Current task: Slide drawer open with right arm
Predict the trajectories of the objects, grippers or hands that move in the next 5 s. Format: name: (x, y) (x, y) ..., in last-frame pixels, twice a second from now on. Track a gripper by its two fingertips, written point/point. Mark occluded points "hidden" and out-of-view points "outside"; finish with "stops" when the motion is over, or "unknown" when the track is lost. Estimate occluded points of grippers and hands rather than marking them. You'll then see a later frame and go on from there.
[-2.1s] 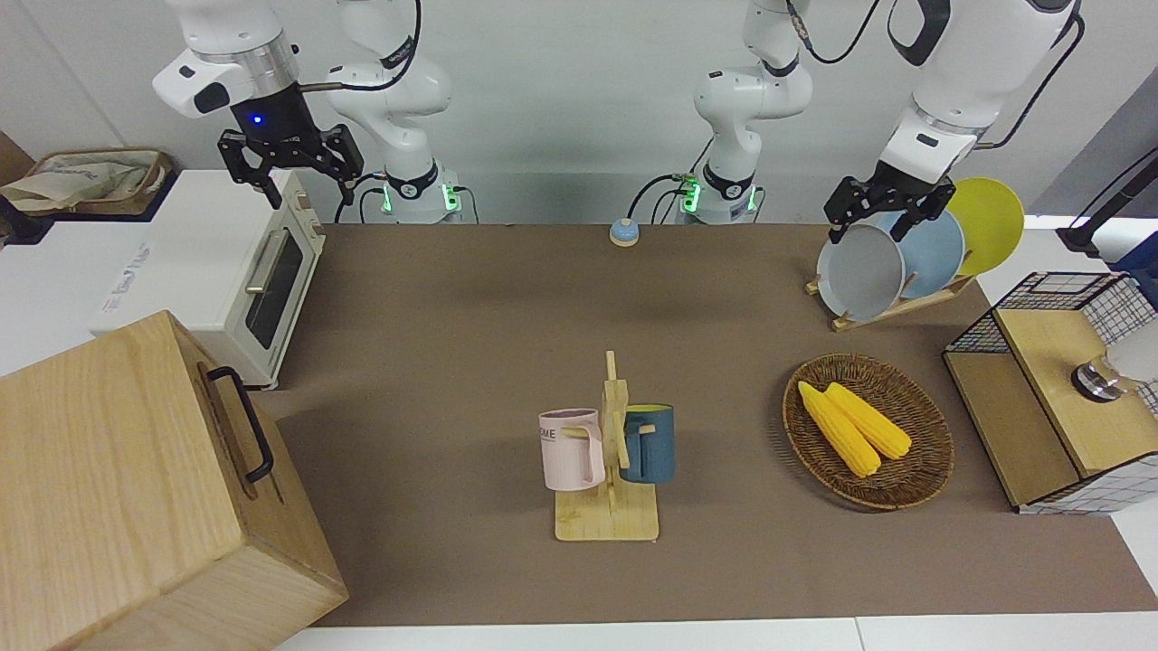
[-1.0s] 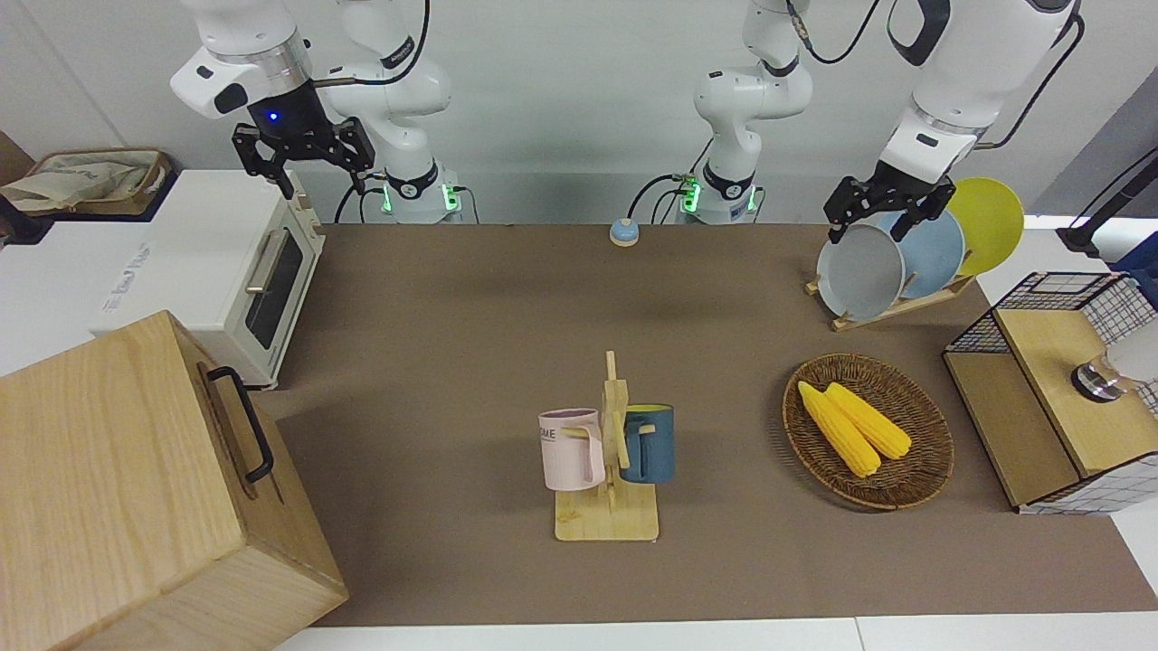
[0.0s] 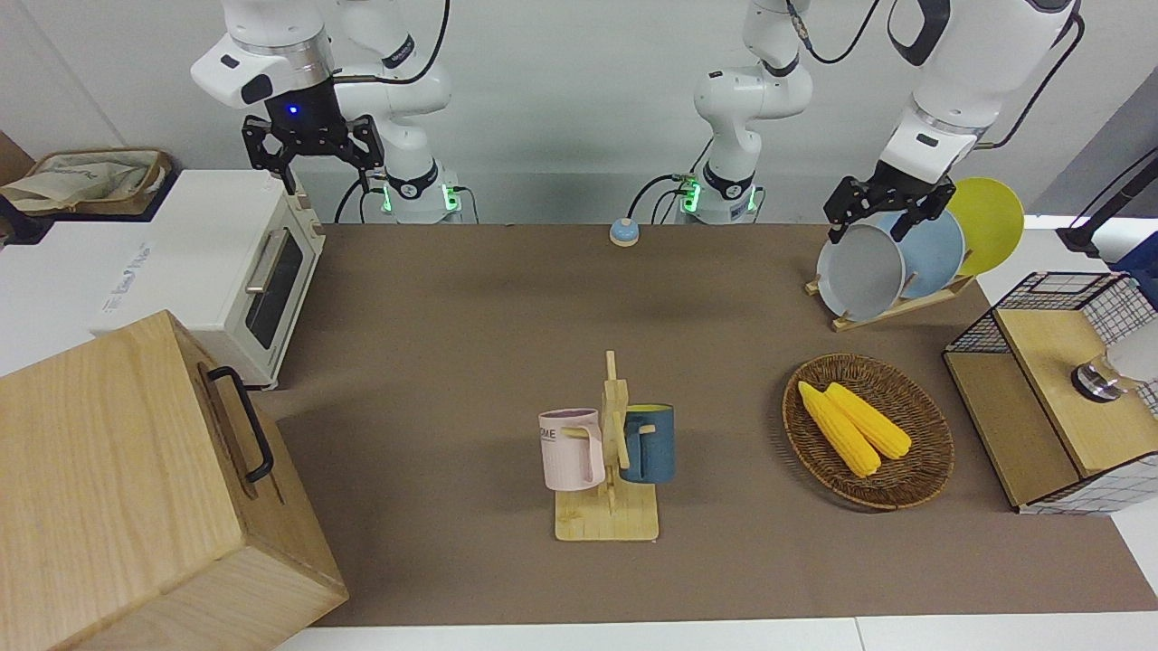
robot's right gripper: (297, 190)/(366, 189) (311, 189)/(380, 188) (348, 197)/(413, 206) (365, 212)/(423, 232) (359, 217)/(412, 241) (361, 235)/(407, 260) (381, 247)/(418, 271) (391, 258)/(420, 283) (392, 270)/(415, 297) (394, 285)/(411, 312) (376, 290)/(392, 321)

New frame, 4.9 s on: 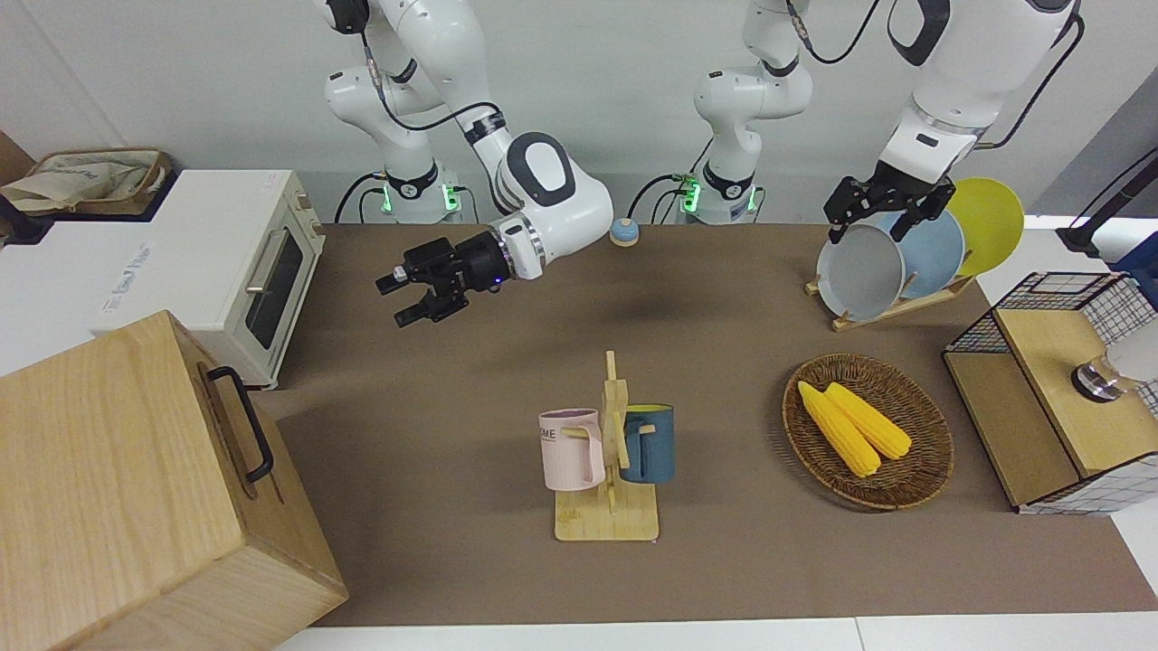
wooden drawer with black handle: (137, 490) (137, 490) (137, 490) (137, 490) (137, 490) (137, 490) (137, 490) (137, 490) (140, 489) (148, 486) (172, 472)
robot's right gripper: (380, 289)/(396, 320) (349, 303)/(368, 336) (328, 325)/(349, 357) (297, 351)/(321, 382) (271, 370)/(295, 400) (236, 387)/(264, 415) (227, 394)/(255, 420) (215, 407)/(232, 423) (223, 416)/(229, 422) (226, 415)/(232, 420) (259, 399)/(265, 404)

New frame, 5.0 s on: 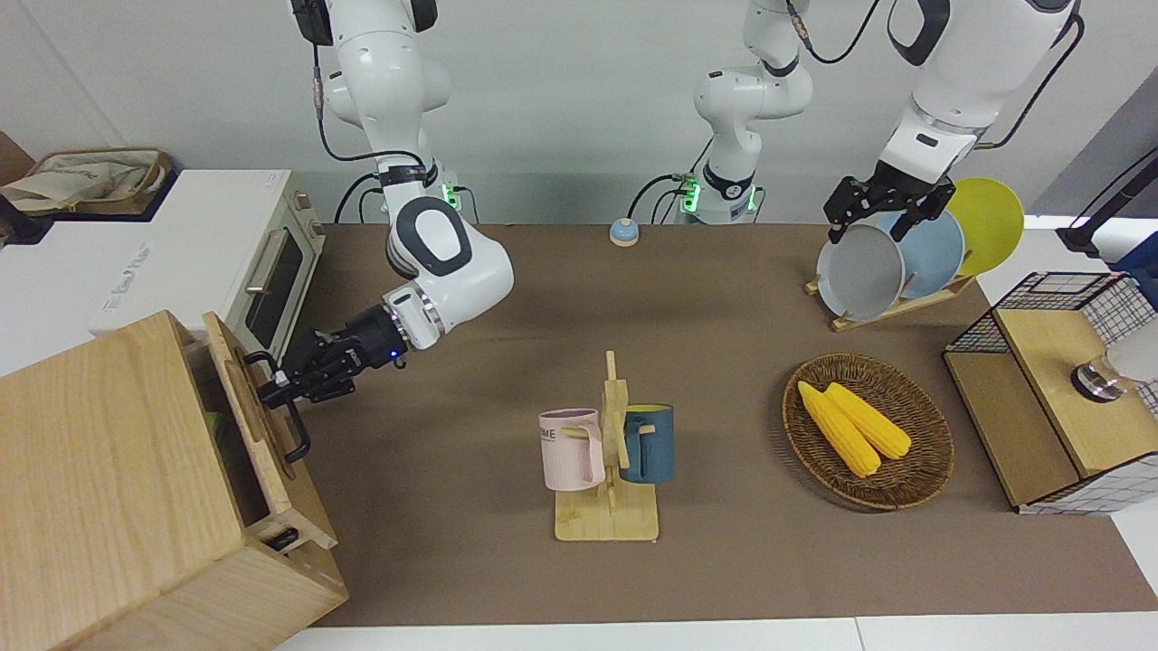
wooden drawer with black handle: (172, 472) (202, 457) (231, 441) (261, 425) (291, 409) (304, 401) (315, 395) (326, 389) stops
small green box: hidden (235, 421) (256, 410) (288, 393) (320, 377) (335, 368) (347, 361) (358, 355) stops
robot's right gripper: (259, 399)/(265, 404) (291, 383)/(297, 389) (321, 367)/(326, 373) (360, 348)/(362, 351) (385, 334)/(387, 337) (404, 323)/(406, 327) (419, 314)/(421, 317) (422, 310)/(424, 314) (419, 293)/(429, 312) (421, 270)/(439, 306) (428, 259)/(445, 296)

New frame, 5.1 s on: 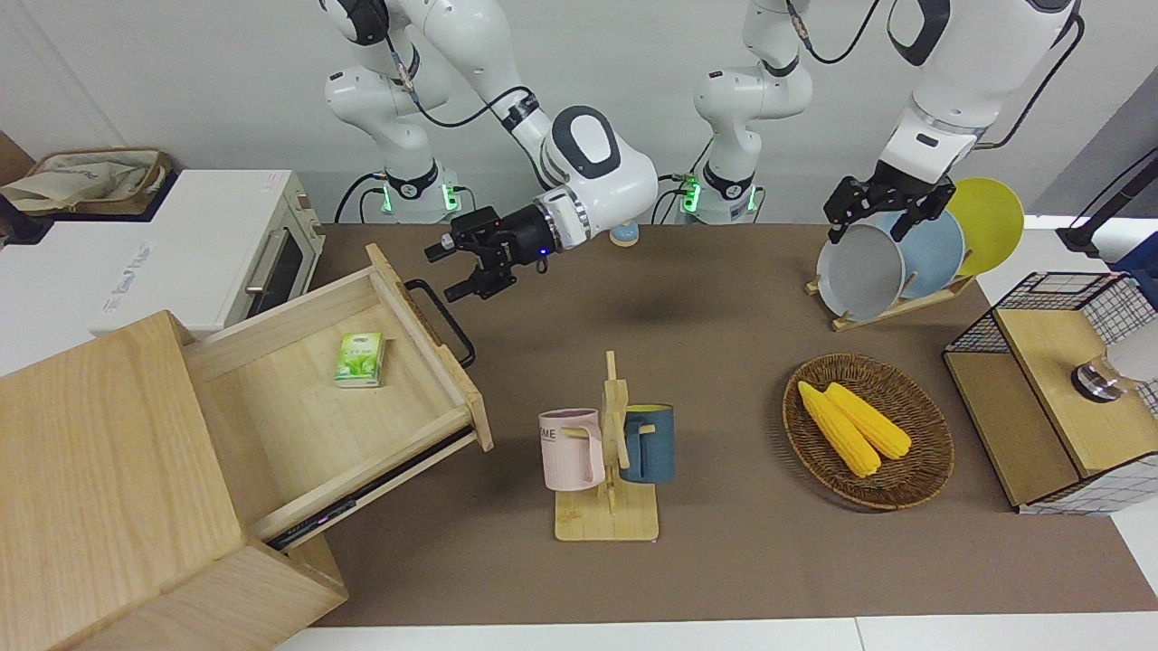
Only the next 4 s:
robot's right gripper: (429, 258)/(446, 295) (447, 252)/(466, 286) (464, 261)/(491, 288) (458, 257)/(503, 274) (428, 249)/(485, 258) (373, 231)/(437, 234) (320, 219)/(386, 221) (283, 218)/(347, 222) (284, 219)/(348, 223)

